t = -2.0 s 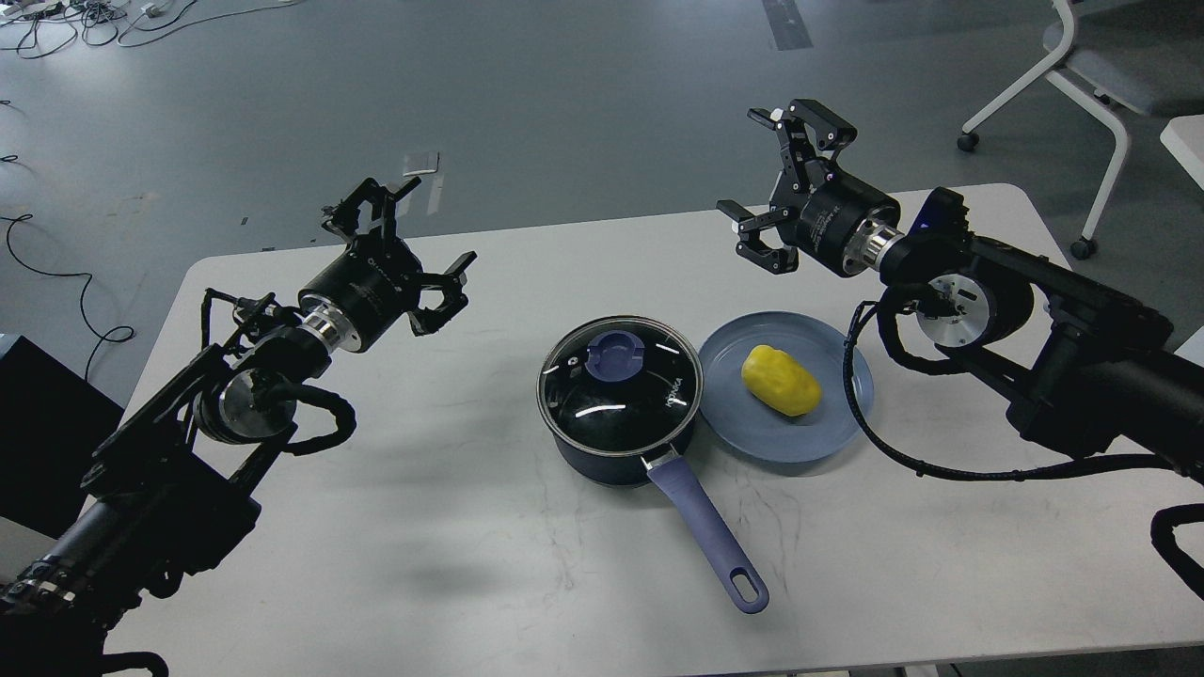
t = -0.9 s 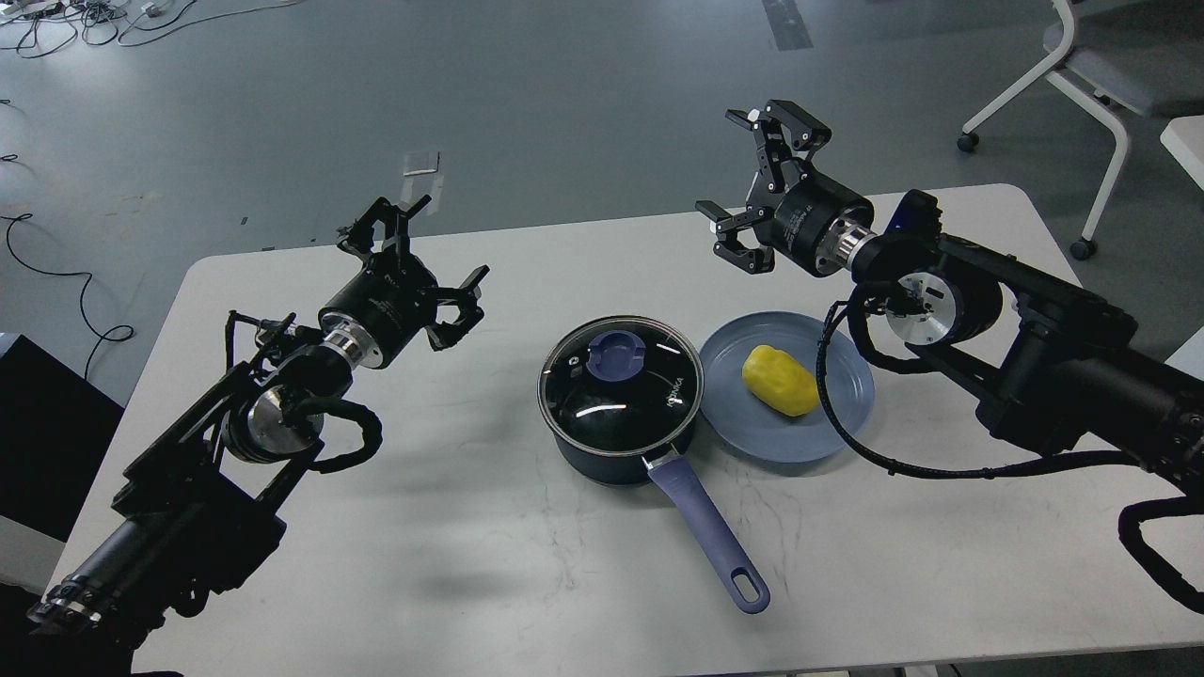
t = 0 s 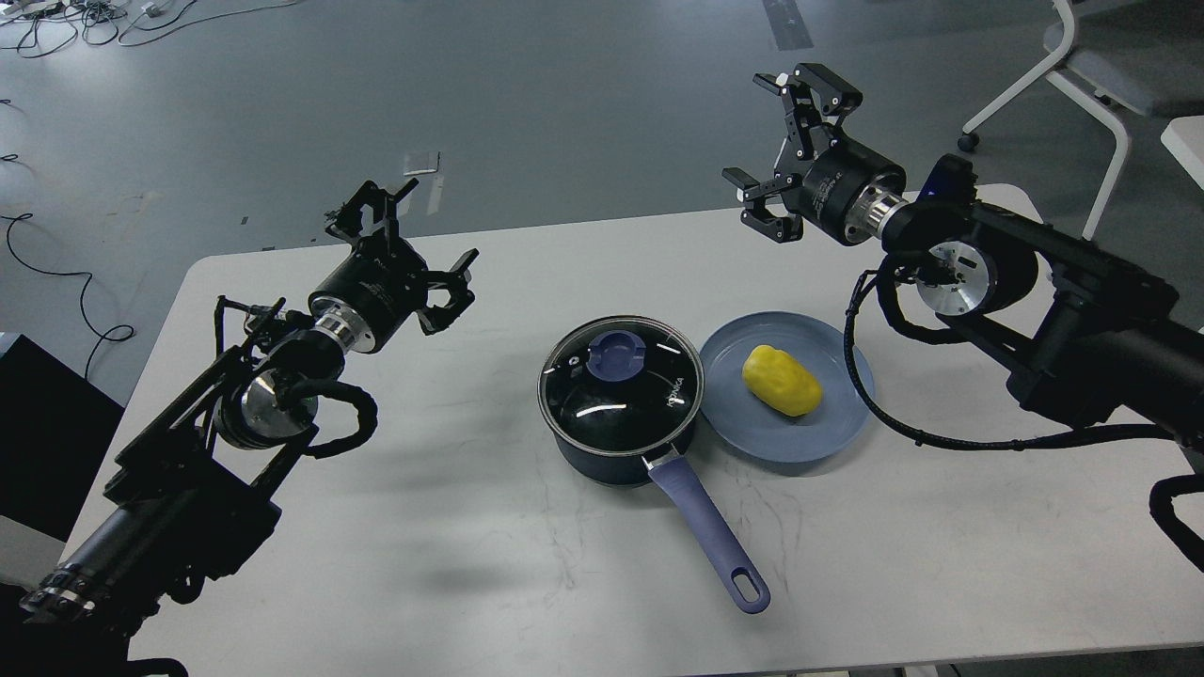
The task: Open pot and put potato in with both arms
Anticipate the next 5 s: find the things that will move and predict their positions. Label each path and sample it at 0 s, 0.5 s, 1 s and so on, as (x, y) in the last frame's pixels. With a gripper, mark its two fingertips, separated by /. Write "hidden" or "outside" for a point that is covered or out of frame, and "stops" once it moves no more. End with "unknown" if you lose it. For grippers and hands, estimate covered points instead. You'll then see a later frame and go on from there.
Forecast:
glass lid with blue knob: (619, 384) (619, 384) (619, 384) (619, 384) (619, 384) (619, 384) (619, 384) (620, 384) (625, 369) (618, 327) (486, 313)
robot's left gripper: (413, 181)/(470, 243) (356, 68)/(386, 132) (604, 252)/(549, 204) (668, 371)/(631, 293) (691, 381)/(651, 313) (682, 378)/(640, 314) (676, 393)/(634, 332) (669, 384)/(633, 334) (666, 371)/(649, 348) (648, 299)/(628, 278) (514, 270)/(493, 253)
robot's right gripper: (754, 77)/(722, 165) (812, 73)/(772, 160) (902, 87)/(851, 169) (927, 106)/(875, 187) (948, 112)/(896, 193) (949, 115)/(897, 196) (948, 115)/(896, 195) (942, 116)/(891, 196) stops

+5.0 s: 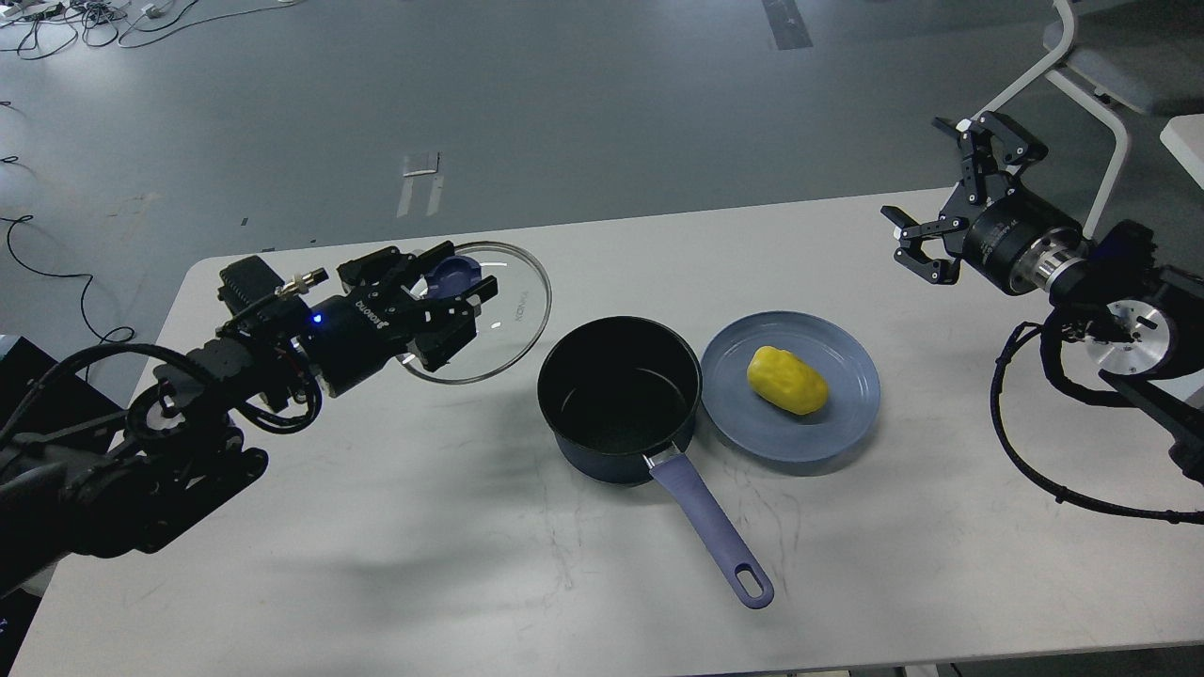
glass lid with blue knob: (472, 312) (422, 396) (419, 411) (418, 425) stops
yellow potato: (788, 380) (788, 380) (788, 380) (788, 380) (788, 380) (788, 380) (788, 380) (788, 380) (763, 360) (663, 288) (618, 339)
robot's left gripper: (497, 280)/(476, 263) (446, 365)/(425, 351) (450, 386)/(417, 369) (451, 404)/(397, 376) (398, 198)/(348, 212) (422, 14)/(443, 95) (448, 96)/(479, 176) (441, 111)/(473, 190) (439, 123)/(469, 198) (433, 114)/(464, 191) (429, 115)/(460, 191)
robot's right gripper: (933, 120)/(883, 201) (932, 121)/(883, 201) (939, 121)/(890, 202) (940, 124)/(891, 204) (921, 112)/(885, 195) (816, 248)/(861, 260) (789, 365)/(829, 346) (763, 386)/(802, 361) (764, 382)/(778, 370) (647, 310)/(667, 288) (600, 377)/(639, 330)

